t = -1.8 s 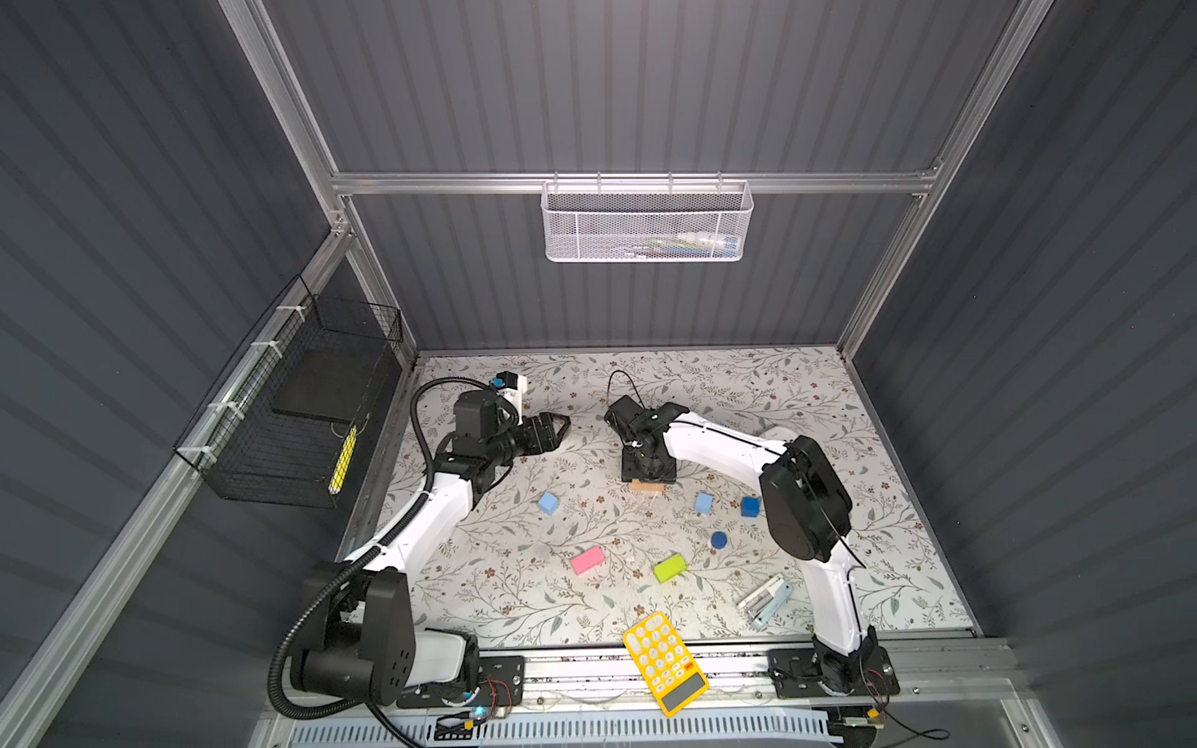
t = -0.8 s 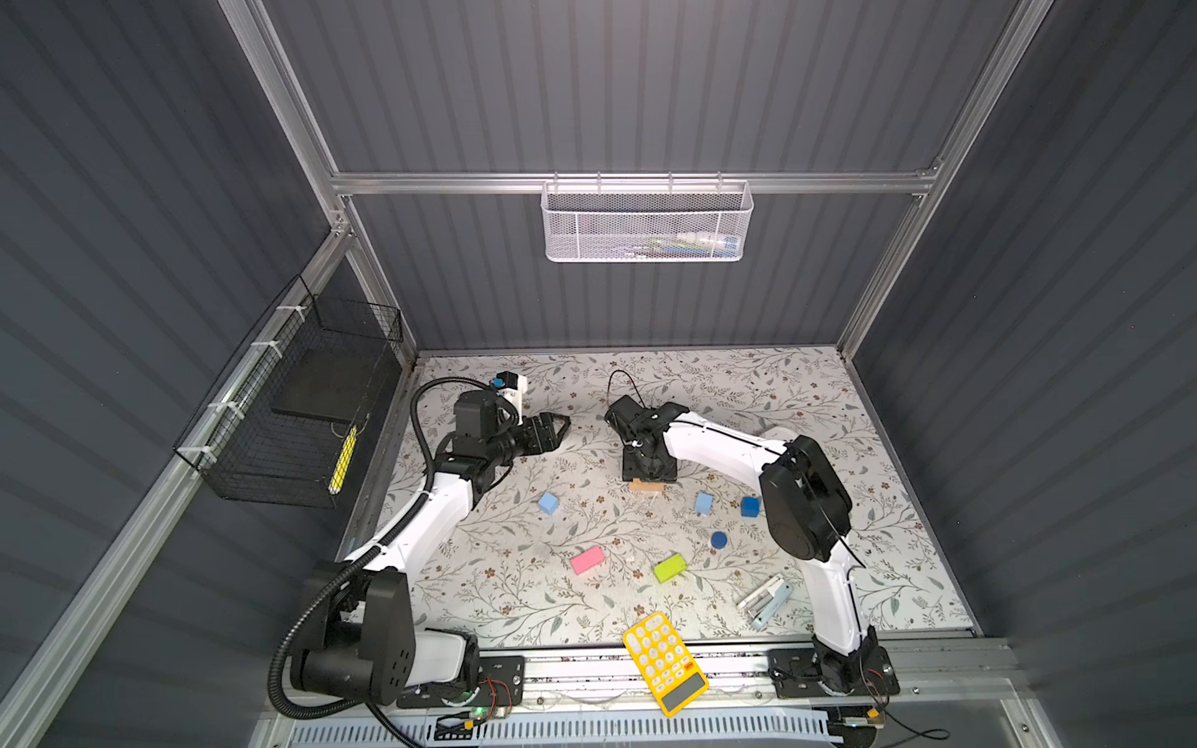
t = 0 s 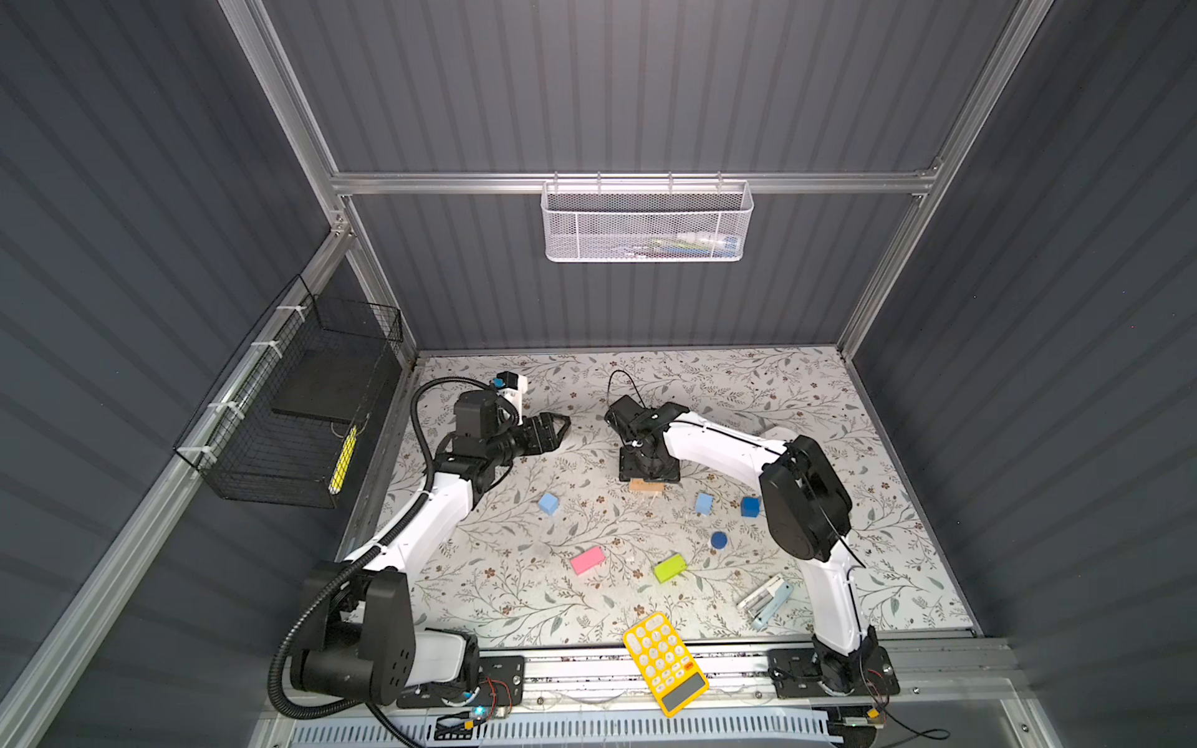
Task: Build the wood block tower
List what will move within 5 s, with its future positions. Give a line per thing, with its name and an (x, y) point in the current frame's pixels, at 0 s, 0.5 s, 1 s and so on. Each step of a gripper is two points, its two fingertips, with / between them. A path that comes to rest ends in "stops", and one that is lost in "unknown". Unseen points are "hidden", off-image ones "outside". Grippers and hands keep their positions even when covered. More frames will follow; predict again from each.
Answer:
robot's left gripper: (541, 424)/(568, 420) (541, 425)/(568, 421) (543, 433)/(570, 428) (573, 461)/(607, 460) (566, 530)/(607, 524) (564, 557)/(607, 544) (566, 566)/(610, 553) (570, 570)/(613, 554) (572, 571)/(610, 556) (572, 567)/(603, 554) (584, 555)/(612, 549)
robot's right gripper: (628, 475)/(663, 476) (623, 466)/(669, 468) (636, 441)/(684, 443) (674, 378)/(724, 386) (715, 398)/(764, 410) stops

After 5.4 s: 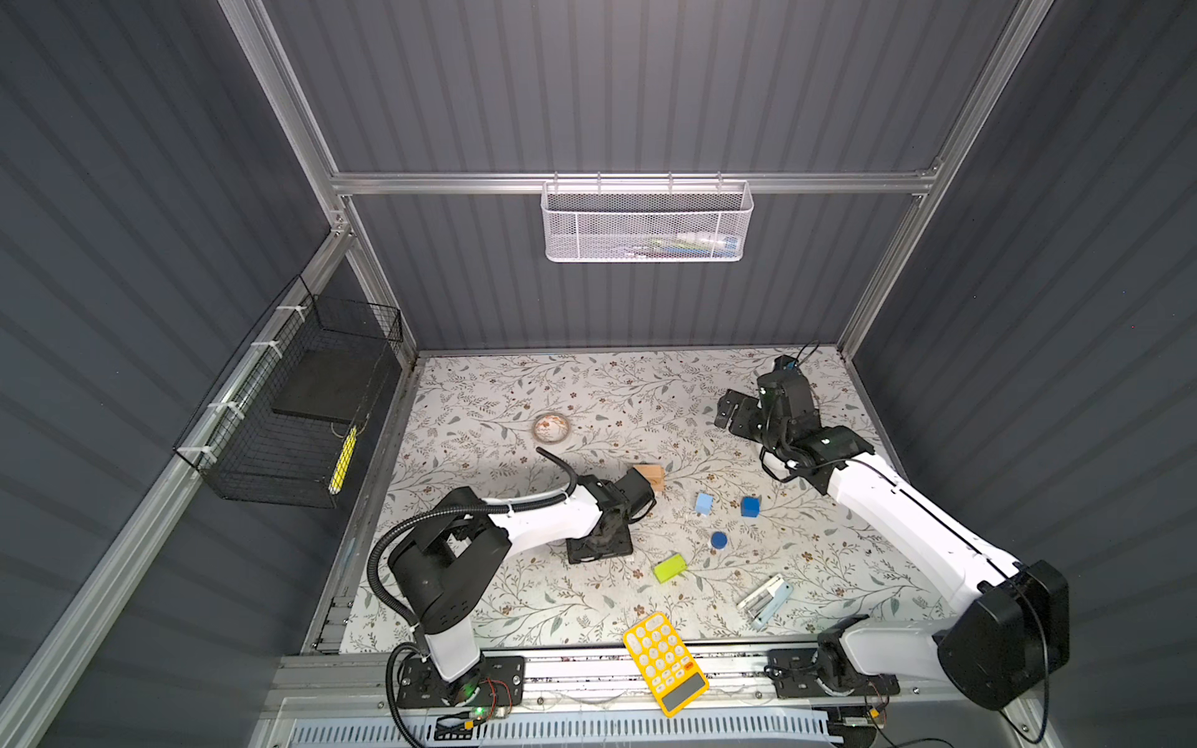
robot's left gripper: (581, 554)/(616, 548) (581, 555)/(615, 549) (582, 554)/(615, 547) (585, 552)/(616, 545) (585, 552)/(616, 545) (586, 554)/(614, 548) (598, 531)/(627, 527) (626, 481)/(655, 483) (632, 470)/(659, 472) stops
robot's right gripper: (720, 401)/(766, 417) (719, 402)/(764, 417) (718, 402)/(763, 417) (716, 403)/(761, 418) (716, 402)/(761, 417) (715, 403)/(760, 418) (714, 402)/(759, 417) (734, 408)/(778, 425) (760, 411)/(804, 432) stops

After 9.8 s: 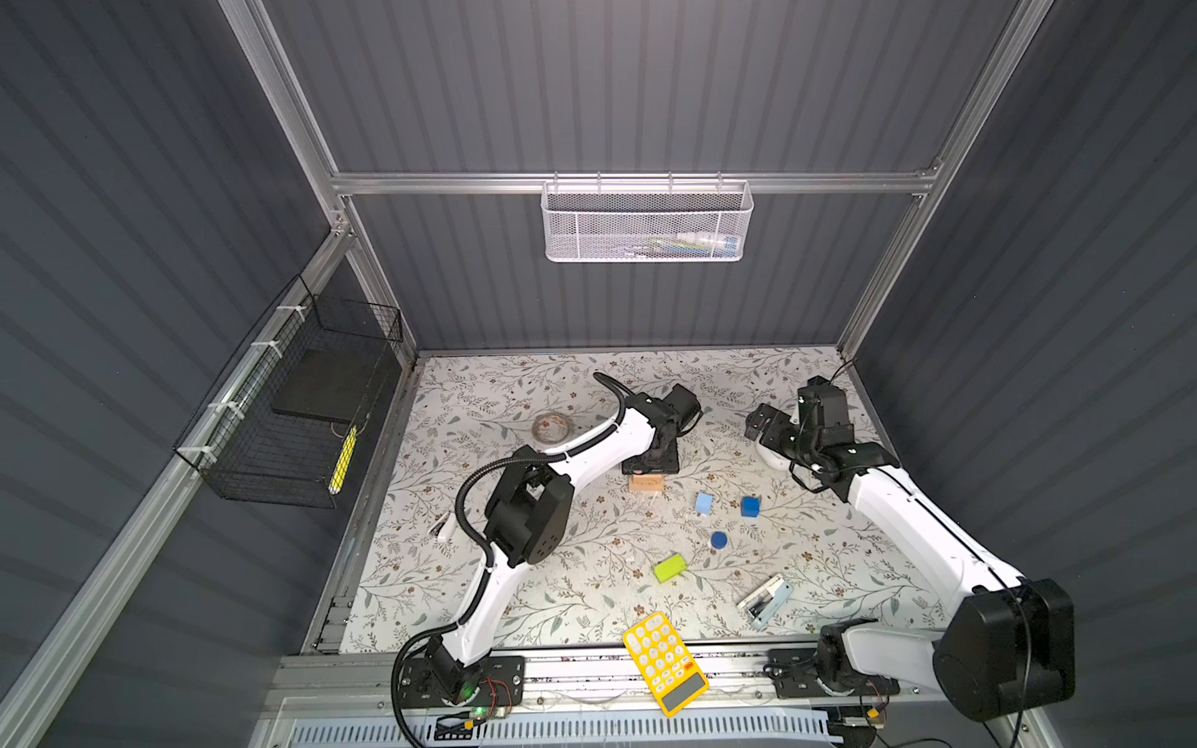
robot's left gripper: (634, 469)/(664, 468) (636, 469)/(663, 468) (634, 469)/(664, 468) (634, 469)/(663, 468) (635, 469)/(663, 468) (629, 469)/(669, 468) (628, 454)/(674, 452) (630, 430)/(647, 429) (595, 453)/(608, 450) (584, 458)/(597, 454) (586, 459)/(599, 456)
robot's right gripper: (748, 418)/(789, 439) (748, 418)/(789, 439) (748, 418)/(789, 439) (748, 417)/(789, 438) (747, 418)/(788, 439) (747, 418)/(788, 439) (747, 417)/(787, 438) (732, 416)/(755, 428) (660, 403)/(661, 403) (642, 436)/(643, 436) (641, 442)/(642, 442)

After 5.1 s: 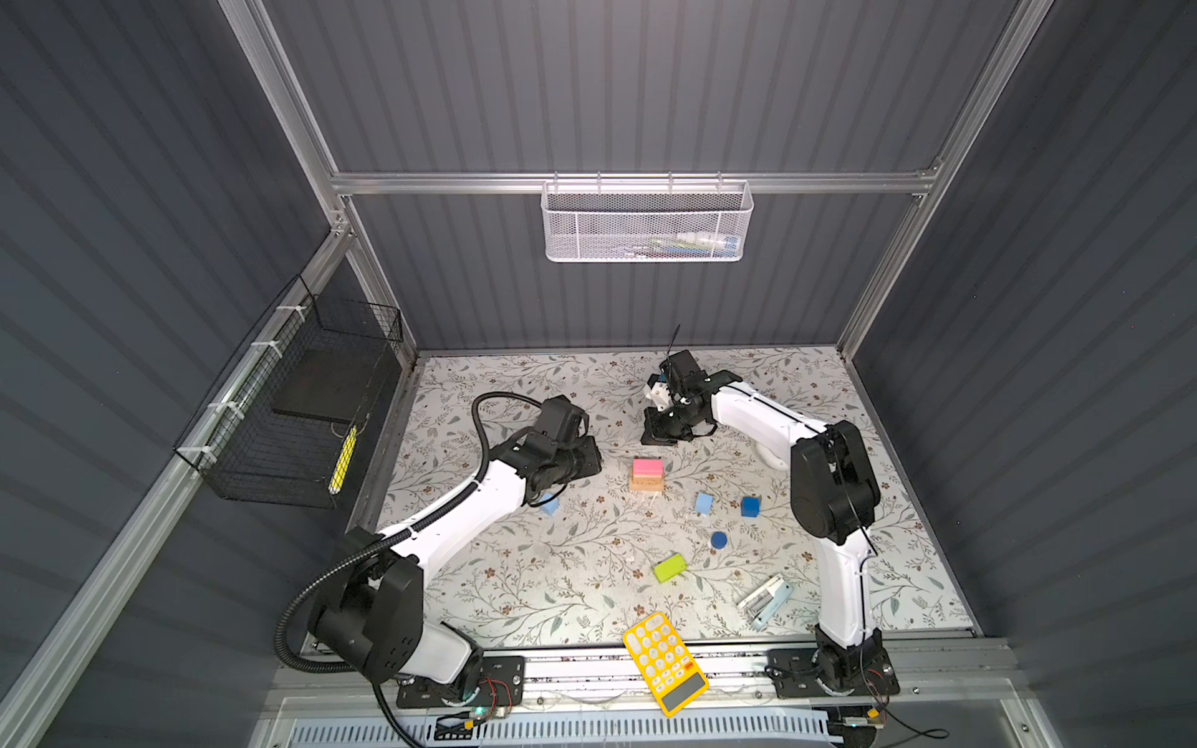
robot's left gripper: (587, 459)/(599, 456) (587, 460)/(600, 457) (587, 461)/(600, 458) (588, 462)/(601, 459) (589, 463)/(601, 459) (589, 464)/(602, 460) (590, 465)/(602, 461) (566, 464)/(592, 462) (532, 484)/(575, 495) (524, 487)/(556, 496) (534, 495)/(563, 502)
robot's right gripper: (640, 443)/(642, 443) (641, 451)/(642, 451) (641, 456)/(642, 456) (641, 456)/(642, 456) (642, 457)/(643, 457) (642, 457)/(644, 457) (645, 435)/(646, 436) (663, 416)/(685, 418) (670, 432)/(705, 436) (687, 442)/(721, 448) (688, 442)/(721, 448)

